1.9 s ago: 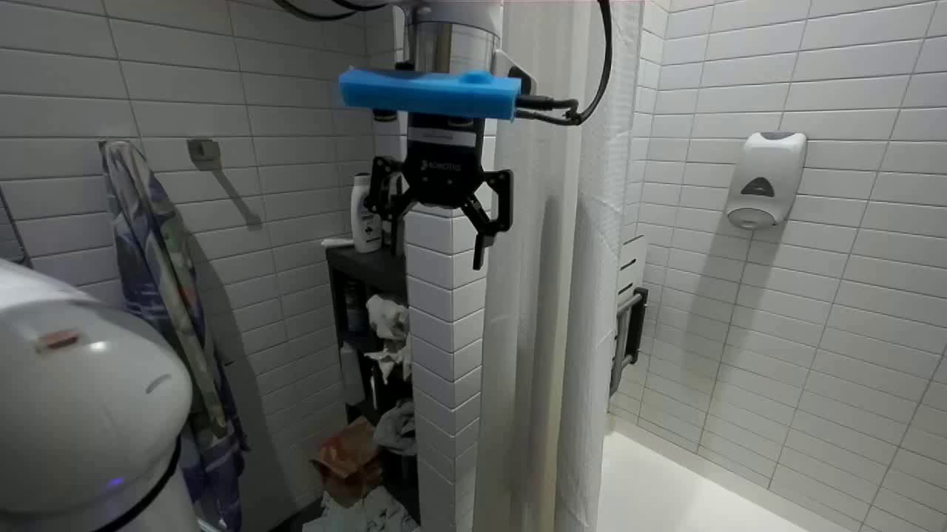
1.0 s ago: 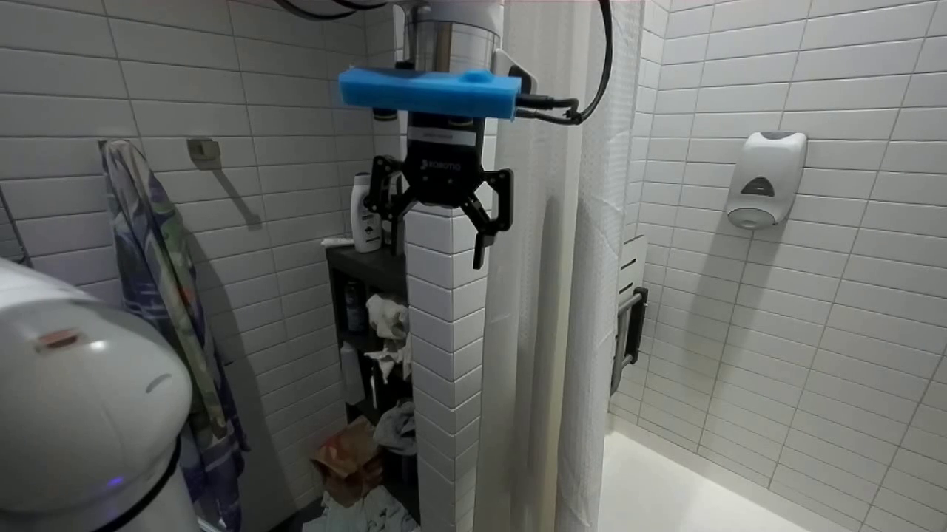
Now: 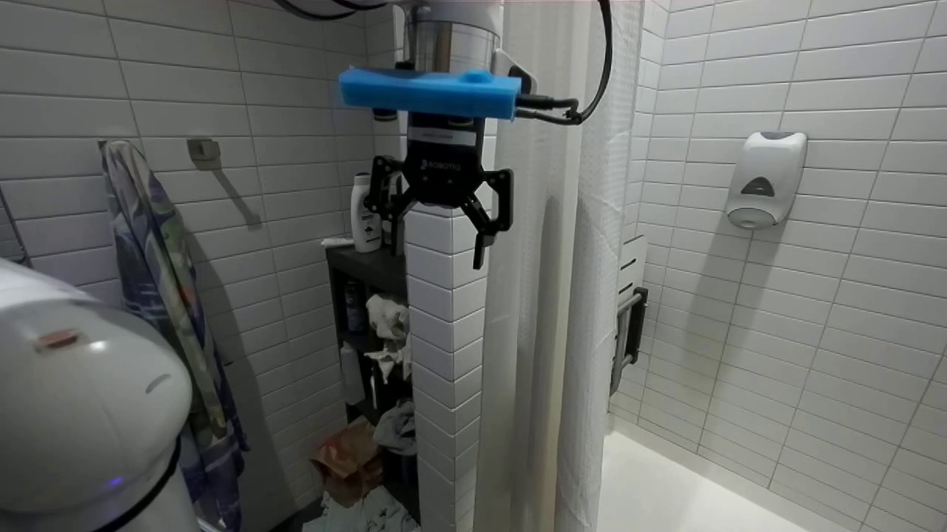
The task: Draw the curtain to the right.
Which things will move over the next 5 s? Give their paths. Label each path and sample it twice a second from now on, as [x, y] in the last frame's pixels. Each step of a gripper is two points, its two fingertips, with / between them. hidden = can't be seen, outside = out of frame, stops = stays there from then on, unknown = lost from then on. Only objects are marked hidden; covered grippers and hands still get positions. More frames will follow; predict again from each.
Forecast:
gripper: [475, 267]/[400, 255] [475, 267]/[400, 255] [475, 267]/[400, 255] [466, 258]/[396, 243] [502, 218]/[439, 206] [576, 162]/[510, 159] [603, 123]/[538, 124] [602, 120]/[538, 121] [592, 126]/[556, 126] [600, 118]/[599, 118] [632, 117]/[631, 117]

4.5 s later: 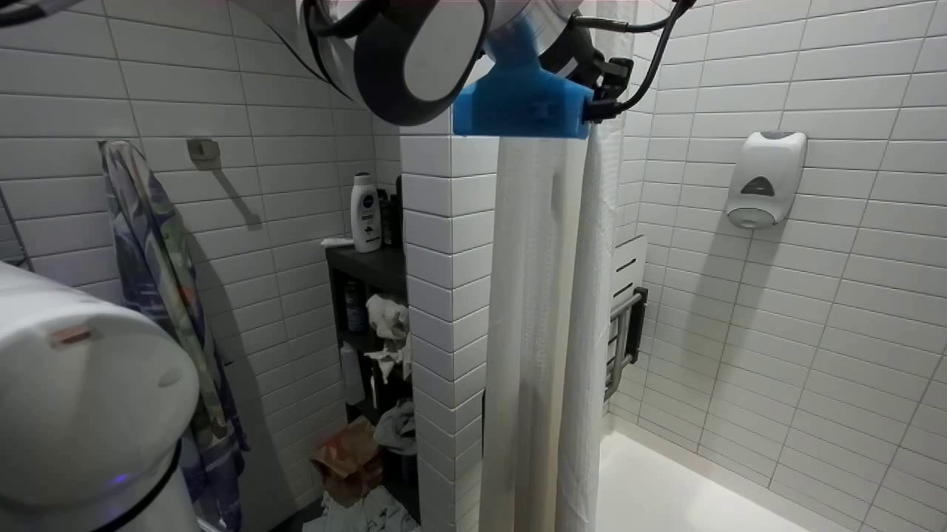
gripper: [597, 118]/[595, 118] [631, 117]/[630, 117] [637, 119]/[636, 119] [605, 135]/[602, 133] [602, 151]/[594, 146] [602, 151]/[593, 146] [594, 140]/[567, 125] [611, 115]/[566, 94] [649, 94]/[598, 69] [568, 101]/[525, 70] [605, 62]/[555, 36]

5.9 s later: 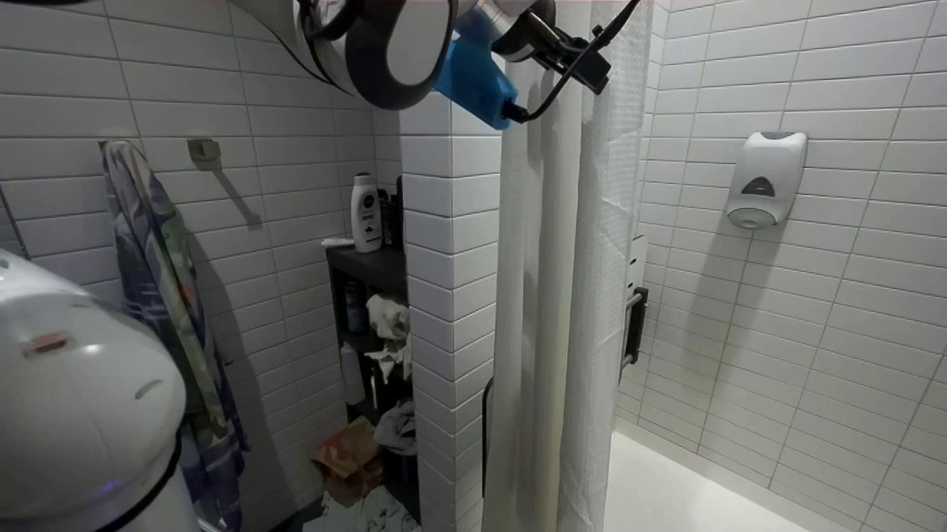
white shower curtain: [562, 263] [599, 260] [636, 257] [684, 255] [708, 261] [732, 266] [746, 266] [746, 266] [741, 266] stops
gripper: [599, 86]/[551, 65] [628, 70]/[603, 61] [747, 30]/[746, 30] outside outside outside outside outside outside outside outside

